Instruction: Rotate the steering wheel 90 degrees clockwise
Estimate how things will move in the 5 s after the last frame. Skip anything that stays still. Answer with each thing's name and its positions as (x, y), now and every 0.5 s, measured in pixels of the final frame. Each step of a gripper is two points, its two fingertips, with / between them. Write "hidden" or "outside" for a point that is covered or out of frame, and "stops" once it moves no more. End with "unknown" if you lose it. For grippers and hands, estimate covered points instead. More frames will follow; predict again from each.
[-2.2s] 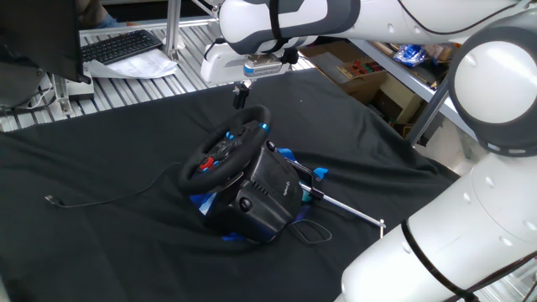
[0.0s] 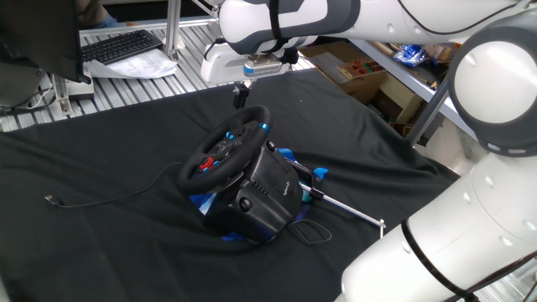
gripper: (238, 107)/(238, 107) (238, 107)/(238, 107) (238, 107)/(238, 107) (238, 107)/(238, 107) (238, 107)/(238, 107) (237, 107)/(237, 107) (240, 98)/(240, 98) stops

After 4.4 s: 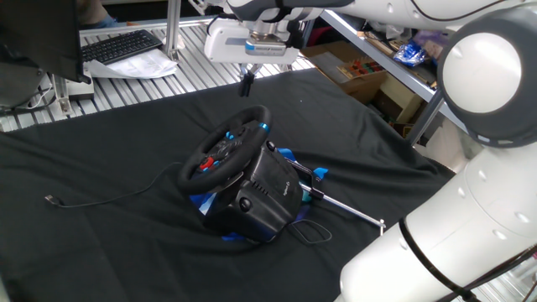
gripper: (243, 95)/(243, 95) (243, 95)/(243, 95) (243, 95)/(243, 95) (244, 95)/(244, 95) (252, 93)/(252, 93) (257, 95)/(257, 95) (267, 98)/(267, 98) (270, 103)/(270, 103) stops

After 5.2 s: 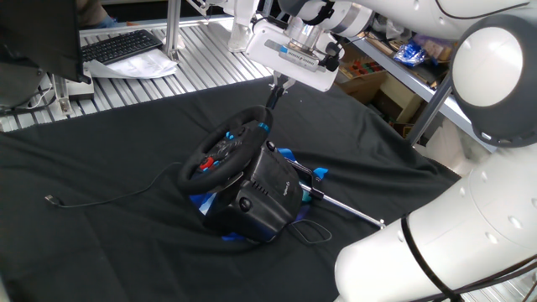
gripper: (269, 107)/(269, 107) (269, 108)/(269, 108) (269, 107)/(269, 107) (269, 108)/(269, 108) (269, 107)/(269, 107) (269, 107)/(269, 107) (269, 107)/(269, 107) (276, 110)/(262, 105) (283, 117)/(251, 104) (281, 120)/(250, 107) (279, 122)/(249, 109)

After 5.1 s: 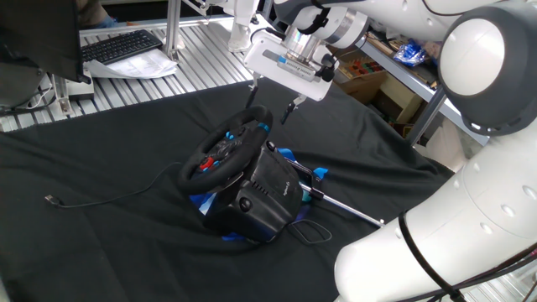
gripper: (279, 122)/(249, 109) (278, 124)/(248, 111) (278, 124)/(248, 111) (278, 124)/(248, 111) (278, 124)/(248, 111) (269, 120)/(259, 116) (269, 122)/(258, 118) stops

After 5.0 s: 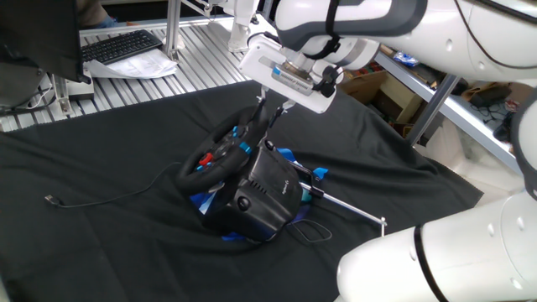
gripper: (268, 125)/(257, 120) (266, 125)/(255, 120) (264, 128)/(253, 122) (264, 129)/(253, 123) (262, 133)/(251, 127) (260, 135)/(249, 129) stops

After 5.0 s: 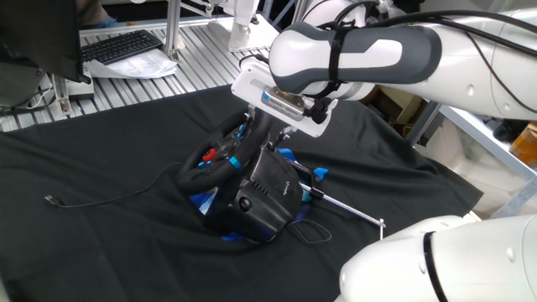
gripper: (262, 138)/(250, 132) (262, 138)/(250, 132) (274, 151)/(241, 135) (275, 152)/(241, 136) (275, 153)/(241, 137) (275, 153)/(241, 137) (273, 153)/(241, 134) (276, 148)/(242, 130) (278, 143)/(245, 126) (283, 131)/(250, 115) (282, 127)/(250, 112)

